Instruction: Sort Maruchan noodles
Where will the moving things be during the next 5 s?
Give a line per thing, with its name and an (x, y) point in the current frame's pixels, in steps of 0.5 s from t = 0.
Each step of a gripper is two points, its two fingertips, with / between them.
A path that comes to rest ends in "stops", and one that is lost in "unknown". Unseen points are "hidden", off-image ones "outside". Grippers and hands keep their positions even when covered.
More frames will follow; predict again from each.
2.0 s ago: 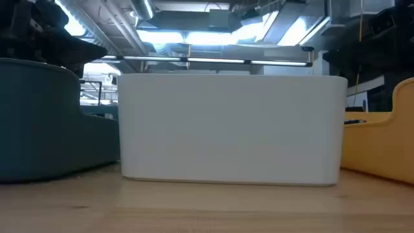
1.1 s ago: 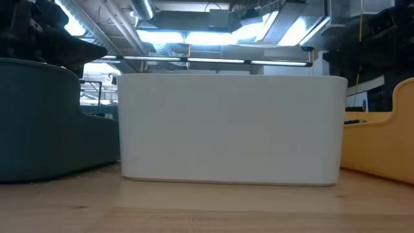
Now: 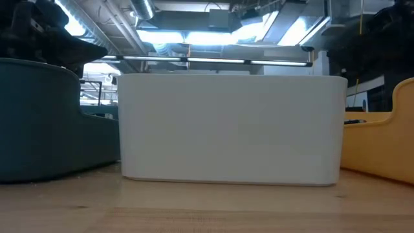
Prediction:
left gripper: (107, 51)/(105, 54) (107, 19)/(103, 21) outside outside outside (165, 47)/(171, 36) (165, 65)/(173, 56) (165, 96)/(178, 88) (165, 127)/(183, 120) (167, 140)/(181, 135) (169, 141)/(176, 138)
right gripper: (326, 52)/(327, 55) (322, 30)/(317, 52) (319, 42)/(318, 61) (317, 54)/(318, 71) (317, 60)/(319, 73) (316, 63)/(317, 68) stops

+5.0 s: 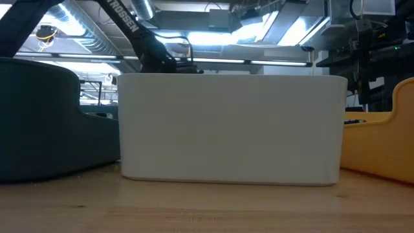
blue and white noodle packet: hidden hidden (144, 72) (109, 48) (77, 45) (70, 69) (72, 87) (69, 100) (56, 108) (43, 115) (36, 120)
left gripper: (169, 141)/(176, 138) (159, 114)/(165, 112) (133, 76)/(138, 73) (75, 35)/(80, 31) (27, 29)/(33, 26) (11, 52)/(18, 49) (8, 74)/(15, 72) (7, 89)/(16, 87) (7, 93)/(20, 91) (7, 98)/(25, 96) (30, 96)/(47, 94)
right gripper: (316, 64)/(317, 66) (316, 64)/(317, 66) (315, 67)/(316, 69) (313, 74)/(315, 76) stops

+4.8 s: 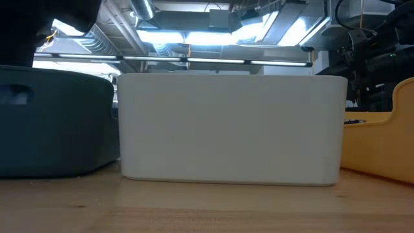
left gripper: (8, 100)/(27, 98) (63, 90)/(77, 88) (118, 80)/(127, 77) (173, 69)/(177, 66) (171, 95)/(183, 92) (169, 117)/(187, 113) (167, 118)/(186, 114) (170, 125)/(185, 121) (174, 129)/(183, 127) (174, 127)/(180, 125) (172, 110)/(178, 108)

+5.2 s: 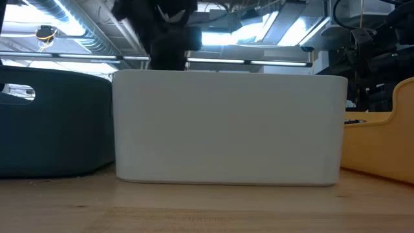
blue and yellow noodle packet: hidden (198, 59) (145, 23) (110, 14) (101, 31) (102, 48) (109, 57) (115, 61) (115, 64) (111, 68) (100, 72)
left gripper: (172, 100)/(178, 98) (170, 51)/(174, 48) (131, 3)/(136, 1) outside outside outside (124, 21)/(128, 18) (130, 28)/(134, 25) (132, 32)/(136, 29) (123, 40)/(127, 36) (97, 49)/(102, 45)

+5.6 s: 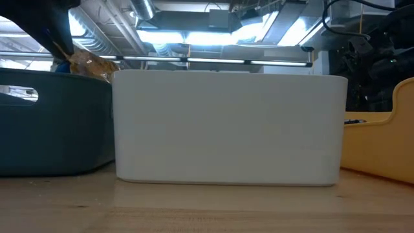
blue and yellow noodle packet: (87, 76) (76, 77) (50, 87) (26, 104) (26, 104) (26, 104) (27, 104) (28, 105) (30, 107) stops
left gripper: (66, 61)/(72, 56) (49, 59)/(56, 55) (25, 57)/(32, 53) outside outside (13, 67)/(21, 66) (21, 81)/(29, 79) (27, 93)/(35, 91) (28, 96)/(36, 94) (38, 87)/(46, 85) (63, 57)/(70, 55)

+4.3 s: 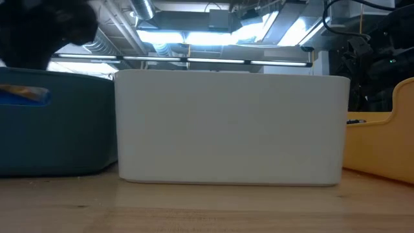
left gripper: (28, 98)/(36, 96) (53, 69)/(60, 67) (82, 60)/(91, 58) (119, 81)/(131, 78) (155, 103)/(172, 99) (166, 126)/(185, 122) (165, 137)/(181, 134) (168, 138)/(179, 135) (175, 128)/(182, 126) (191, 98)/(197, 96) (193, 64)/(197, 62)

